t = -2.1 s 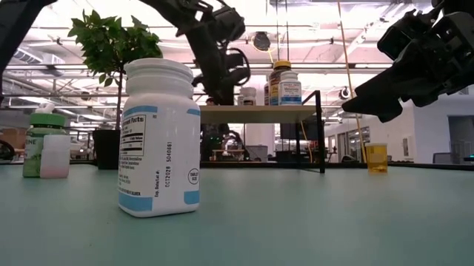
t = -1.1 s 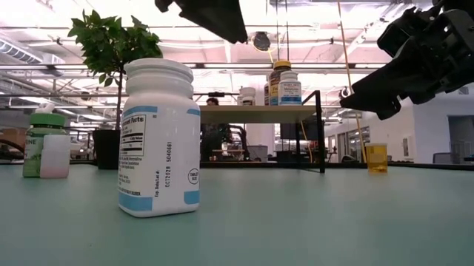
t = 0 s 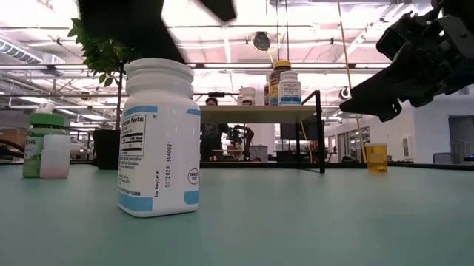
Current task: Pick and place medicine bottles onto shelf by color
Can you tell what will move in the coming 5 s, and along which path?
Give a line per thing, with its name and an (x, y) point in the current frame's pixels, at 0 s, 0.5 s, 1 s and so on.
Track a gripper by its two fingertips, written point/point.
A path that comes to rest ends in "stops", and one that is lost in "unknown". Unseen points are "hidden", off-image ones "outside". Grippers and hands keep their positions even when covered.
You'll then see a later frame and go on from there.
white melatonin bottle with blue label: (159, 138) (159, 139) (136, 137) (144, 134) (164, 141) (166, 141) (166, 141) (170, 138) (215, 106) (244, 73) (246, 76)
robot's left gripper: (193, 77)/(232, 24) (163, 126)/(190, 105) (149, 127)/(142, 119) (169, 121)/(127, 128) (171, 118)/(154, 115) (156, 117)/(200, 89) (168, 120)/(191, 107) (176, 123)/(182, 119) (222, 82)/(224, 74) (245, 67)/(250, 62) (243, 72)/(245, 68)

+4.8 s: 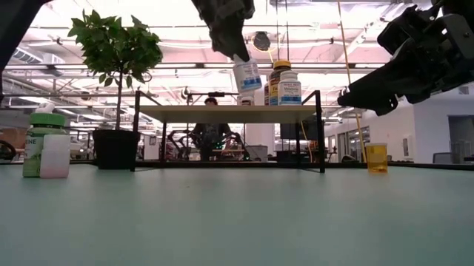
white melatonin bottle with blue label: (247, 72) (245, 82) (243, 88) (240, 89) (238, 89) (238, 89) (247, 90) (251, 91) stops
robot's left gripper: (245, 66)/(248, 62) (242, 78)/(244, 75) (244, 82)/(245, 81) (245, 83)/(247, 81) (240, 71)/(243, 70) (218, 80)/(224, 79) (228, 93)/(234, 94) (232, 91)/(239, 91) (204, 77)/(211, 79) (175, 15)/(182, 12) (89, 48)/(96, 44)
robot's right gripper: (347, 91)/(337, 103) (345, 96)/(337, 107) (345, 97)/(337, 107) (346, 100)/(337, 110) (348, 110)/(340, 119) (348, 109)/(341, 120) (349, 108)/(342, 120) (349, 108)/(342, 120) (349, 108)/(342, 120) (367, 102)/(351, 116) (366, 85)/(348, 102)

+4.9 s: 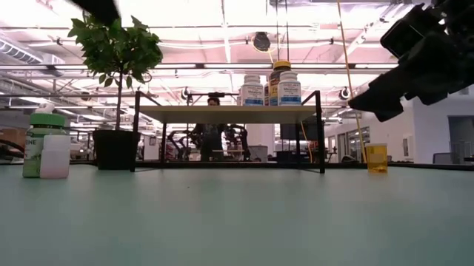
green caffeine bottle: (45, 146) (45, 146) (45, 146) (45, 146) (45, 146) (45, 146) (44, 146) (49, 146) (65, 146) (72, 146) (71, 146)
robot's left gripper: (115, 27)/(122, 21) (79, 81)/(86, 84) (73, 105)/(83, 105) (66, 112)/(77, 114) (65, 113)/(68, 116) (53, 114)/(56, 119) (52, 130)/(55, 136) (51, 134)/(59, 138) (69, 137)/(89, 136) (73, 136)/(87, 139) (77, 132)/(83, 135)
robot's right gripper: (367, 89)/(349, 105) (363, 76)/(346, 95) (364, 80)/(347, 98) stops

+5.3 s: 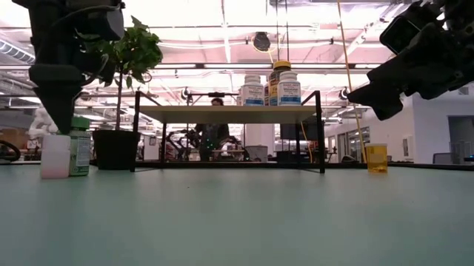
green caffeine bottle: (72, 146) (74, 146) (75, 146) (75, 146) (75, 146) (77, 146) (86, 146) (113, 138) (161, 92) (210, 77) (213, 96)
robot's left gripper: (70, 132)/(68, 135) (69, 132)/(73, 134) (65, 133)/(77, 134) (71, 131)/(81, 135) (91, 129)/(89, 133) (78, 131)/(78, 135) (83, 131)/(90, 132) (105, 125)/(115, 121) (154, 81)/(164, 75) (203, 68)/(212, 64) (205, 95)/(213, 93)
robot's right gripper: (365, 79)/(348, 99) (365, 80)/(347, 98) (365, 79)/(347, 98) (365, 79)/(347, 98) (366, 84)/(348, 102) (367, 88)/(349, 104) (367, 87)/(349, 104) (357, 89)/(342, 104) (355, 90)/(341, 106) (360, 93)/(344, 108) (362, 102)/(346, 115)

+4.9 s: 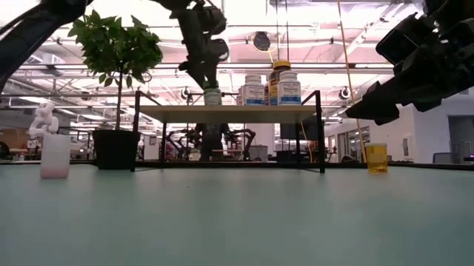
green caffeine bottle: (213, 96) (216, 97) (221, 97) stops
amber pill bottle: (377, 158) (377, 158) (377, 158) (377, 158) (377, 158) (377, 158) (377, 158) (377, 158) (377, 158) (378, 158) (381, 137)
robot's left gripper: (206, 93)/(214, 90) (212, 94)/(221, 91) (218, 92)/(226, 89) (216, 92)/(225, 89) (198, 83)/(210, 78) (193, 23)/(203, 15) (232, 32)/(237, 11) (232, 127)/(241, 122) (230, 138)/(238, 133) stops
robot's right gripper: (362, 101)/(346, 115) (358, 109)/(344, 121) (359, 111)/(345, 123) (359, 111)/(345, 124) (355, 90)/(340, 106) (349, 64)/(342, 76) (373, 79)/(377, 81) (367, 114)/(375, 112) (361, 135)/(373, 133) (368, 149)/(379, 148) (375, 142)/(383, 142)

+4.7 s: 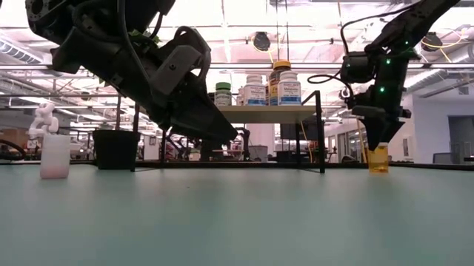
amber pill bottle: (378, 158) (384, 122) (369, 69) (321, 61) (269, 63) (226, 70) (224, 83) (223, 86) (224, 92) (224, 92) (227, 95)
robot's left gripper: (229, 140)/(237, 135) (229, 140)/(237, 136) (230, 140)/(238, 134) (230, 139)/(238, 133) (230, 139)/(238, 133) (229, 142)/(237, 137) (225, 147)/(233, 144) stops
robot's right gripper: (369, 149)/(378, 148) (376, 121)/(383, 122) (366, 58)/(372, 66) (318, 7)/(320, 25) (244, 3)/(245, 13) (230, 66)/(230, 65) (224, 72)/(225, 71) (228, 79)/(228, 78) (226, 84)/(227, 84) (226, 84)/(226, 83) (229, 94)/(230, 94)

